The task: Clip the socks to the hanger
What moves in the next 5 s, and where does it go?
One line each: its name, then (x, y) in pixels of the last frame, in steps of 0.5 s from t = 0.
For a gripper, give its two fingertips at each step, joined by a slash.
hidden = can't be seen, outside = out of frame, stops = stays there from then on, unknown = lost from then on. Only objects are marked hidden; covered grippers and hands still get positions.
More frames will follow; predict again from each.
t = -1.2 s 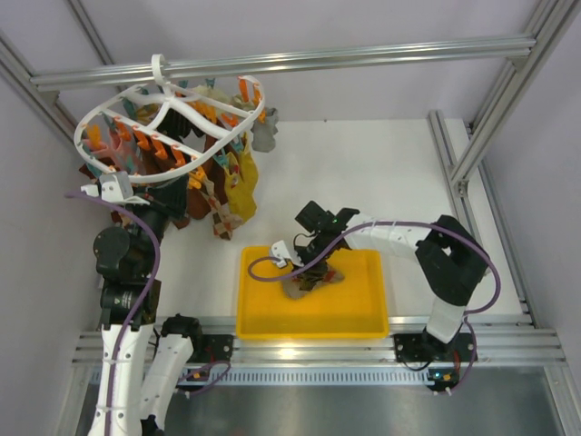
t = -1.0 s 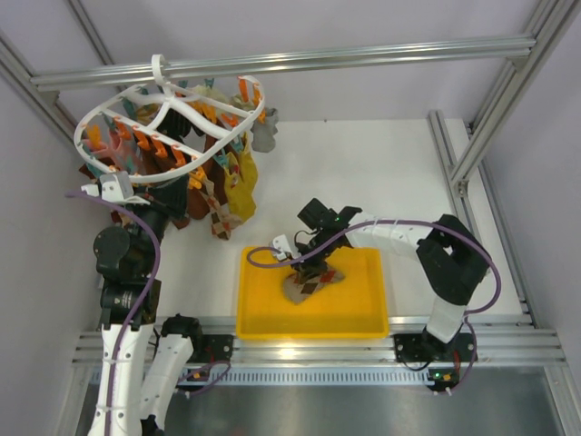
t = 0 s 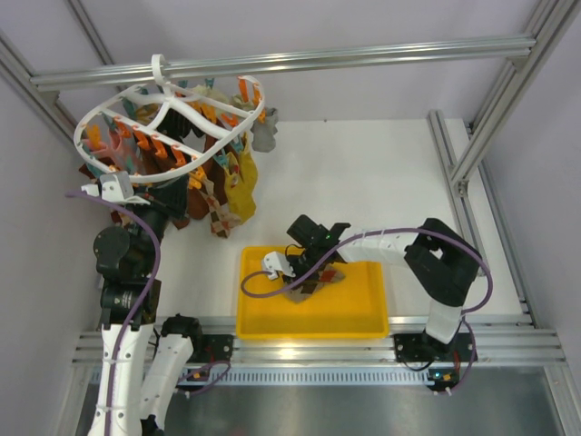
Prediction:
brown argyle sock: (310, 281) (306, 280) (308, 273) (315, 272) (312, 275) (302, 282) (302, 282) (254, 253) (215, 229) (217, 228) (218, 223)
robot's right gripper: (293, 288)/(293, 287) (290, 274)/(290, 273) (317, 242)/(317, 242) (317, 243)/(317, 242) (275, 285)/(275, 283) (279, 294)/(276, 277) (280, 288)/(280, 288) (240, 241)/(240, 241) (207, 221)/(207, 220) (207, 215)/(207, 215) (208, 213)/(208, 212)

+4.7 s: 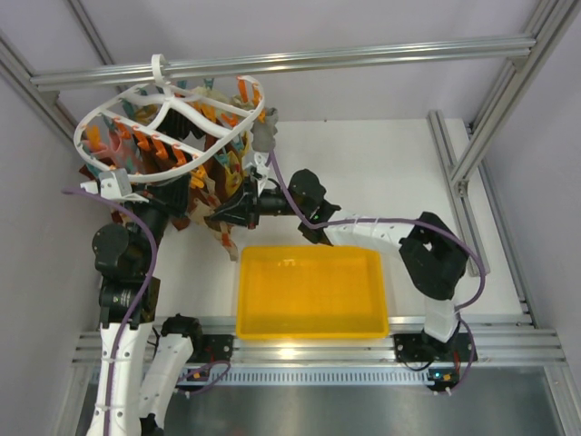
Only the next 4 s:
brown argyle sock: (217, 228) (219, 221) (219, 217) (220, 213) (222, 209) (223, 207) (223, 206) (246, 201) (275, 177)
robot's left gripper: (184, 173)/(185, 173) (184, 173)/(185, 173) (184, 173)/(186, 173) (185, 174)/(186, 174) (186, 174)/(188, 174) (184, 174)/(190, 174) (173, 180)/(199, 176) (160, 193)/(191, 190) (158, 185)/(190, 180)
robot's right gripper: (210, 215)/(210, 215) (207, 203)/(208, 202) (212, 199)/(212, 198) (212, 197)/(212, 196) (209, 191)/(209, 190) (207, 187)/(207, 187) (208, 188)/(208, 187) (232, 177)/(232, 177) (271, 150)/(271, 150)

